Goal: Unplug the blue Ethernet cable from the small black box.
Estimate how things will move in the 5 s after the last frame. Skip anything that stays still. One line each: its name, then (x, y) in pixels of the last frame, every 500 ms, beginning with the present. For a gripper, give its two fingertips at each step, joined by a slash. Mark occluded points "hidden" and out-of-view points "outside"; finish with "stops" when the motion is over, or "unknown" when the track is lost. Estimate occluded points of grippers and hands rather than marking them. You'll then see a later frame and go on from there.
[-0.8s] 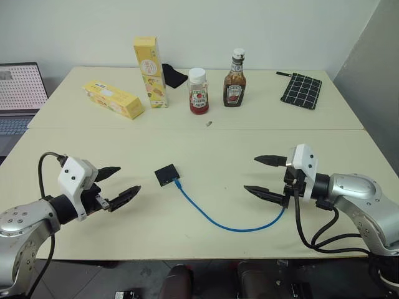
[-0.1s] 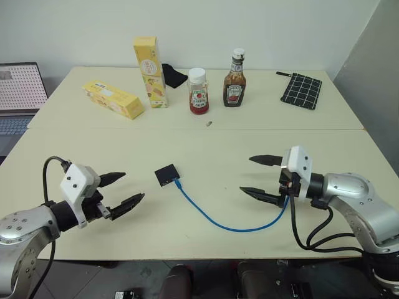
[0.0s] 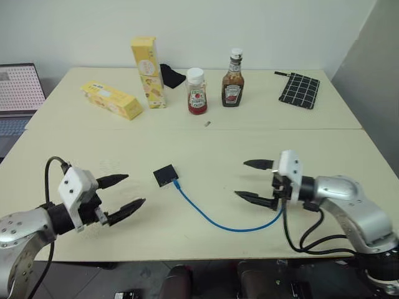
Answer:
small black box: (166, 175) (166, 175) (163, 178) (186, 179) (226, 176) (226, 176) (220, 171) (209, 169) (198, 170) (186, 172) (188, 175)
blue Ethernet cable: (243, 229) (243, 229) (247, 226) (274, 218) (310, 210) (310, 211) (304, 203) (295, 192) (285, 184) (274, 176) (275, 179)
left gripper: (129, 176)/(146, 199) (125, 182)/(136, 210) (130, 182)/(139, 212) (142, 183)/(151, 212) (159, 183)/(166, 212) (168, 178)/(175, 208) (169, 175)/(178, 199) (173, 174)/(182, 191) (184, 174)/(189, 185) (194, 174)/(196, 180) (196, 177)/(198, 183)
right gripper: (243, 163)/(234, 192) (199, 180)/(187, 204) (189, 187)/(182, 199) (214, 188)/(212, 191) (251, 183)/(247, 190) (242, 180)/(238, 188) (234, 170)/(231, 175) (224, 163)/(223, 168) (212, 162)/(212, 167) (200, 160)/(202, 167) (211, 160)/(210, 177)

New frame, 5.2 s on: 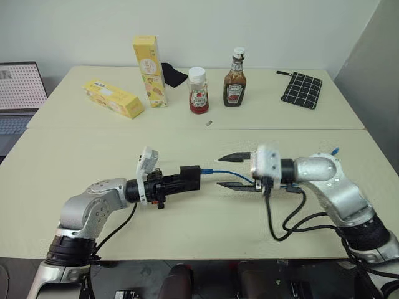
small black box: (190, 178) (198, 189) (197, 188) (196, 189) (196, 191) (196, 196) (182, 188) (165, 163) (138, 150) (125, 155) (122, 157)
blue Ethernet cable: (276, 181) (281, 184) (280, 184) (280, 184) (280, 186) (281, 188) (297, 191) stops
left gripper: (197, 179)/(198, 185) (203, 190)/(204, 197) (202, 190)/(203, 196) (201, 191)/(202, 198) (201, 192)/(202, 199) (201, 197)/(202, 204) (188, 189)/(190, 195) (166, 163)/(172, 168) (134, 148)/(145, 151) (120, 158)/(135, 160) (113, 168)/(133, 171)
right gripper: (218, 160)/(216, 183) (214, 171)/(209, 188) (213, 176)/(208, 192) (211, 179)/(207, 192) (209, 186)/(208, 190) (211, 190)/(209, 195) (236, 156)/(234, 160) (233, 146)/(226, 162) (212, 148)/(204, 173) (206, 154)/(198, 180) (206, 159)/(198, 184)

